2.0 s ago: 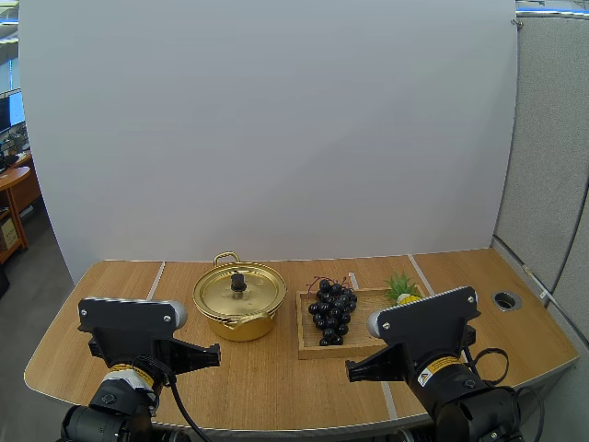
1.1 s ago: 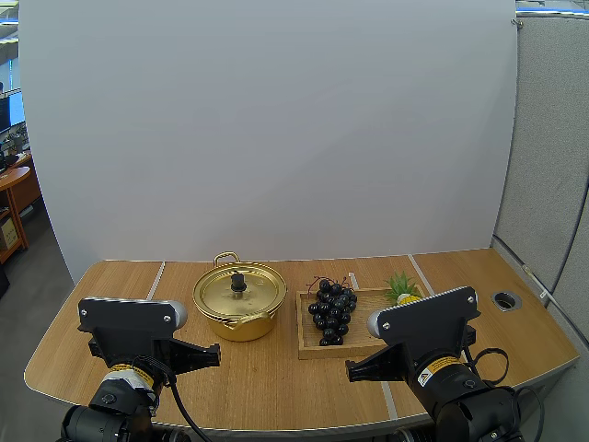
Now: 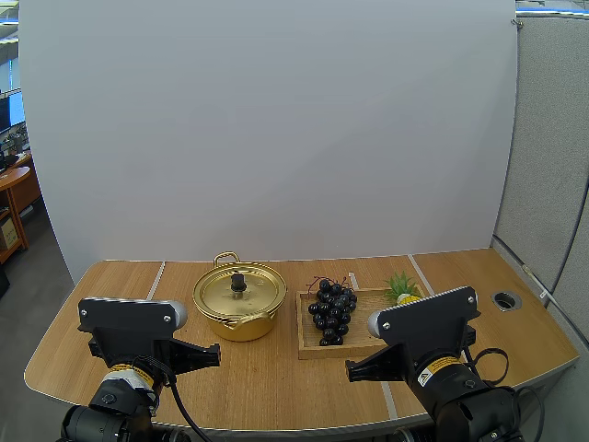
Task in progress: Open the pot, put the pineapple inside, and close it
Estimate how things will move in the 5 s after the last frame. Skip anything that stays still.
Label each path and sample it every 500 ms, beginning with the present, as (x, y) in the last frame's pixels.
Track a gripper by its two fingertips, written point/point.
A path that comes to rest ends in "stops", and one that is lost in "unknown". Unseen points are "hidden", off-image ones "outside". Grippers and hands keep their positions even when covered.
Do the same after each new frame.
left gripper: (162, 329)/(168, 330) (162, 329)/(168, 330) (137, 287)/(143, 288) (131, 259)/(138, 260) (156, 255)/(162, 257) (181, 251)/(187, 253) (189, 272)/(204, 254) (199, 287)/(220, 257) (216, 274)/(231, 247) (231, 258)/(238, 231) (237, 277)/(247, 251)
right gripper: (392, 330)/(398, 328) (389, 330)/(395, 328) (403, 298)/(409, 296) (415, 272)/(421, 270) (413, 274)/(419, 270) (412, 275)/(417, 271) (404, 293)/(403, 259) (399, 304)/(395, 252) stops

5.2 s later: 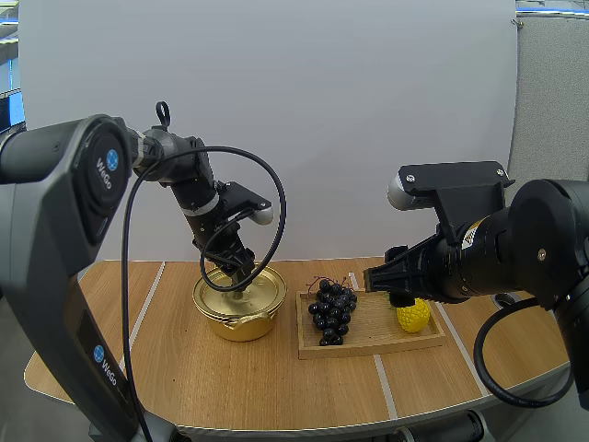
gold pot lid: (239, 290) (239, 290) (239, 290) (239, 290) (239, 290) (238, 290) (220, 195) (196, 81) (166, 0) hidden hidden
left gripper: (239, 285)/(250, 259) (240, 295)/(251, 267) (246, 295)/(257, 266) (248, 295)/(257, 269) (247, 296)/(254, 273) (246, 294)/(251, 278) (227, 203)/(233, 187) (210, 114)/(216, 98) outside outside outside
right gripper: (399, 304)/(395, 252) (399, 304)/(395, 252) (399, 304)/(395, 252) (399, 304)/(395, 252) (399, 304)/(395, 252) (399, 304)/(395, 252) (399, 304)/(395, 252) (399, 304)/(395, 252) (404, 302)/(400, 252) (410, 295)/(415, 258) (393, 291)/(427, 275)

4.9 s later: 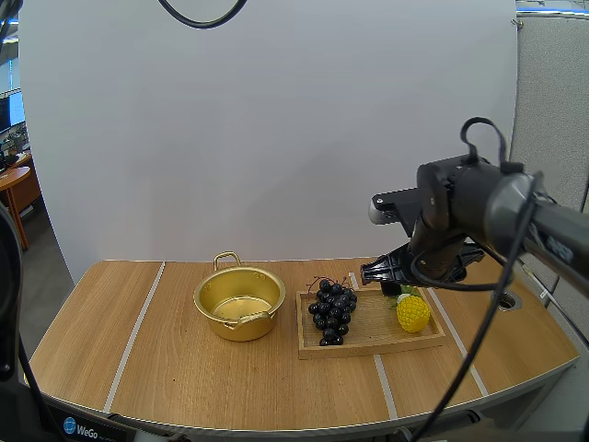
yellow toy pineapple: (410, 307) (410, 307) (410, 307) (410, 307) (410, 307) (408, 307) (405, 304) (397, 259) (358, 212) (283, 218) (231, 247)
right gripper: (391, 295)/(424, 275) (399, 274)/(440, 272) (409, 288)/(445, 290) (402, 308)/(438, 301) (399, 316)/(435, 309) (397, 318)/(431, 311) (394, 313)/(427, 307) (386, 270)/(422, 265) (348, 226)/(387, 219) (275, 232)/(314, 220) (223, 262)/(259, 246)

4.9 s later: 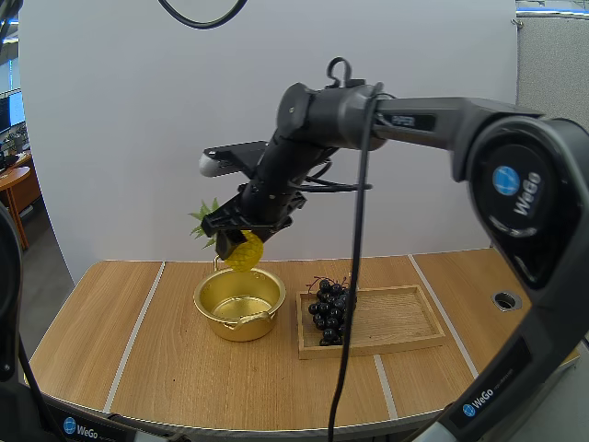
yellow toy pineapple: (232, 242) (226, 266) (241, 279) (246, 296) (244, 302) stops
right gripper: (224, 258)/(260, 241) (218, 281)/(252, 263) (234, 294)/(266, 274) (237, 309)/(268, 290) (235, 318)/(269, 298) (231, 310)/(265, 293) (229, 280)/(265, 264) (239, 236)/(282, 219) (270, 191)/(320, 174) (315, 187)/(360, 166) (350, 257)/(354, 209)

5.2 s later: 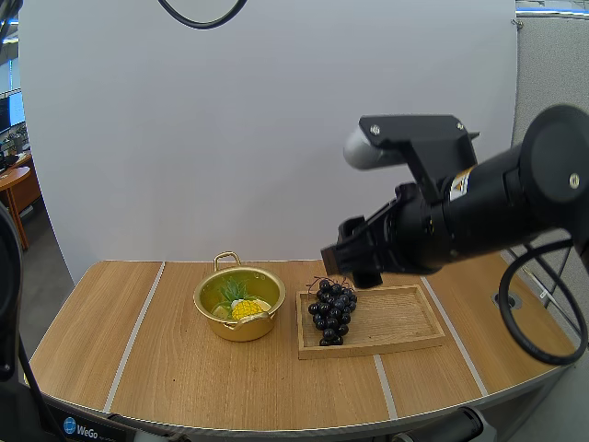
gold pot lid: hidden hidden hidden hidden hidden (173, 3) (188, 60) (214, 155) (220, 228) (234, 263) (238, 274)
left gripper: outside outside outside outside outside outside outside (213, 157)/(221, 142) (219, 226)/(227, 212) (235, 261)/(242, 246) (239, 272)/(246, 257)
right gripper: (364, 285)/(352, 227) (369, 296)/(358, 242) (374, 307)/(365, 258) (379, 319)/(372, 274) stops

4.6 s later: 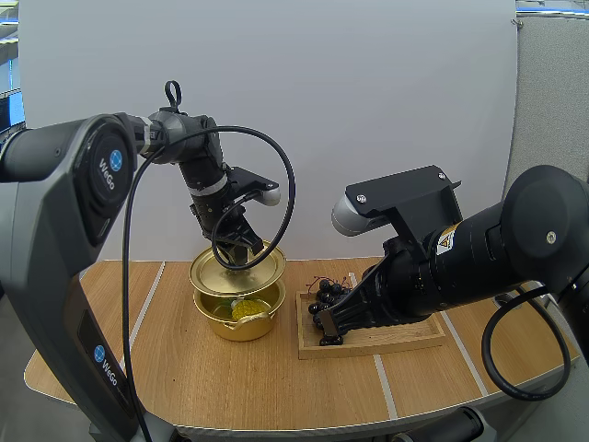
gold pot lid: (237, 268) (238, 275) (239, 283) (240, 287) (240, 273) (237, 270) (236, 279) (238, 285) (239, 290) stops
left gripper: (238, 266)/(246, 251) (239, 274)/(247, 259) (241, 281)/(248, 267) (241, 285)/(248, 270) (240, 272)/(247, 257) (237, 270)/(245, 256) (237, 281)/(245, 265) (240, 288)/(251, 268) (243, 296)/(257, 272) (243, 255)/(254, 226) (242, 214)/(251, 180)

